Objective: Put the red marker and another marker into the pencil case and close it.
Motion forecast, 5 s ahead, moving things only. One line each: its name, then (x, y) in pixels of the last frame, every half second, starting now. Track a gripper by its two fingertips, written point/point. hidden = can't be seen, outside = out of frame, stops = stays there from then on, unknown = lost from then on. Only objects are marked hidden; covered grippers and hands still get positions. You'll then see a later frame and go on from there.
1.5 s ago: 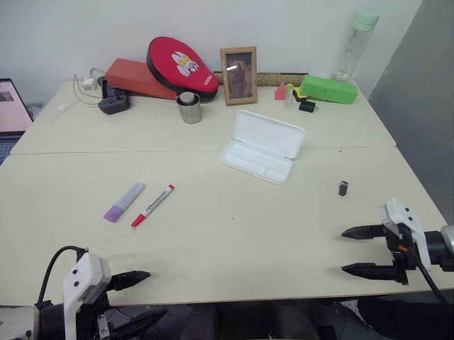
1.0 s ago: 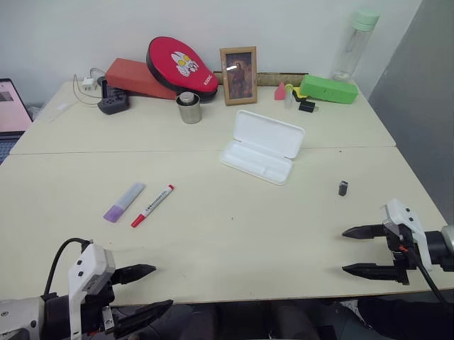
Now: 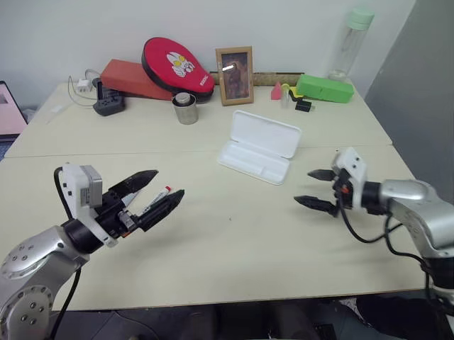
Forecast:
white plastic pencil case: (260, 147) (262, 147) (265, 147) (262, 156) (247, 175) (233, 194) (230, 198) stops
left gripper: (158, 171)/(184, 191) (164, 169)/(189, 189) (169, 166)/(193, 187) (171, 171)/(194, 193) (168, 184)/(190, 211) (166, 198)/(185, 228) (168, 198)/(187, 228) (139, 191)/(163, 209) (143, 196)/(166, 210) (151, 203)/(162, 209) (150, 205)/(157, 209)
right gripper: (307, 174)/(294, 198) (291, 175)/(281, 192) (275, 175)/(268, 186) (266, 184)/(262, 191) (261, 203)/(259, 209) (256, 222)/(256, 228) (251, 216)/(256, 238) (245, 189)/(248, 225) (244, 181)/(243, 220) (247, 176)/(244, 214) (248, 175)/(245, 214)

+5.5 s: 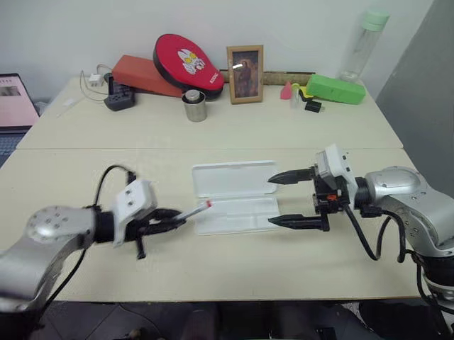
red and white marker: (181, 217) (223, 203) (236, 198) (237, 203) stops
left gripper: (182, 212)/(187, 221) (222, 200)/(225, 207) (234, 195)/(237, 203) (240, 192)/(243, 210) (219, 162)/(230, 190) (151, 148)/(174, 167) (117, 189)/(141, 199) (124, 196)/(142, 205) (127, 197)/(141, 204) (128, 198)/(139, 203) (127, 191)/(139, 196)
right gripper: (267, 181)/(267, 220) (297, 171)/(288, 205) (299, 172)/(288, 205) (300, 172)/(288, 205) (296, 173)/(286, 208) (280, 174)/(275, 215) (266, 175)/(264, 218) (266, 173)/(264, 215) (267, 172)/(264, 214) stops

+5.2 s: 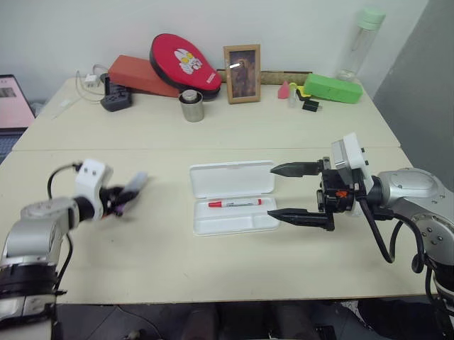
purple-capped translucent marker: (129, 195) (166, 179) (201, 204) (223, 220) (223, 223) stops
small dark grey block: hidden hidden hidden (343, 188) (343, 188) (343, 188) (343, 188) (343, 188) (340, 187) (321, 178) (290, 188)
left gripper: (127, 188)/(138, 193) (166, 172)/(174, 181) (203, 196)/(207, 208) (225, 212)/(227, 226) (226, 214)/(228, 232) (229, 208)/(231, 234) (252, 180)/(259, 213) (283, 150)/(298, 187) (282, 153)/(296, 191) (266, 160)/(277, 197) (237, 172)/(247, 207)
right gripper: (270, 171)/(267, 212) (281, 175)/(276, 215) (291, 180)/(283, 220) (297, 184)/(287, 223) (297, 184)/(287, 223) (298, 182)/(287, 220) (324, 173)/(309, 202) (356, 170)/(337, 184) (341, 181)/(330, 189) (321, 175)/(315, 181) (289, 185)/(287, 191)

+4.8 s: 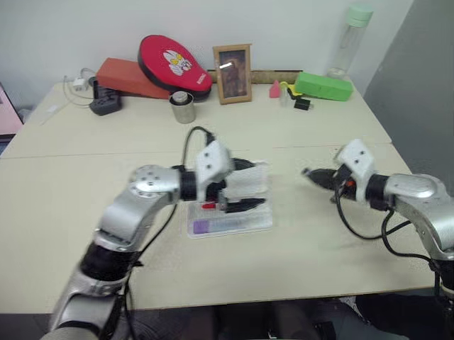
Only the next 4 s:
white plastic pencil case: (228, 199) (234, 198) (231, 198) (231, 198) (230, 198) (231, 198) (230, 198) (232, 209) (231, 215)
small dark grey block: (309, 174) (260, 210) (262, 217) (260, 220) (259, 220) (260, 220) (259, 220) hidden hidden
left gripper: (255, 164)/(266, 200) (209, 183)/(219, 217) (209, 181)/(220, 215) (209, 180)/(220, 214) (169, 165)/(188, 195) (147, 161)/(169, 187) (148, 162)/(171, 188) (158, 168)/(180, 195) (166, 171)/(187, 198)
right gripper: (309, 171)/(306, 176) (259, 207)/(258, 213) (261, 214)/(260, 220) (260, 203)/(262, 233) (244, 147)/(242, 174) (242, 136)/(236, 147) (240, 148)/(238, 152) (243, 182)/(242, 185) (245, 203)/(245, 206)

